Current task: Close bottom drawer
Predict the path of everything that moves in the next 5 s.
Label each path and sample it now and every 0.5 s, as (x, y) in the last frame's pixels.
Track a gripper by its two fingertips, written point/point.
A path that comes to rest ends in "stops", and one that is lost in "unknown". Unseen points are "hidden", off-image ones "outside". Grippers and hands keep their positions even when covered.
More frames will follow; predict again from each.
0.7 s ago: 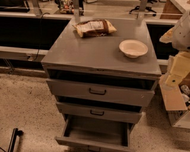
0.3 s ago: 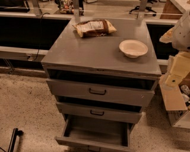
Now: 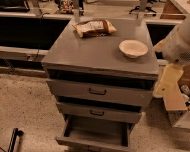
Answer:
robot gripper with yellow fingers: (153, 48)/(156, 96) (138, 77)/(143, 122) (129, 91)/(135, 135) (124, 99)/(128, 141) (120, 108)/(124, 146) (117, 116)/(121, 150) (119, 120)/(122, 151) (120, 122)/(123, 151) (118, 125)/(122, 151) (115, 127)/(120, 151) (114, 137)/(118, 151)

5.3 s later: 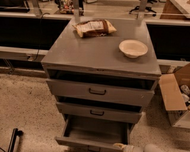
grey drawer with black handle: (96, 134) (96, 134) (96, 134) (96, 134) (96, 134) (96, 134) (96, 133) (97, 130) (97, 126) (97, 125) (98, 123)
robot gripper with yellow fingers: (113, 145)/(116, 151) (112, 151)/(113, 151) outside outside outside outside (106, 150)/(105, 151) (106, 146)/(105, 148) (106, 142)/(105, 144) (106, 137)/(106, 139) (106, 133)/(106, 134)

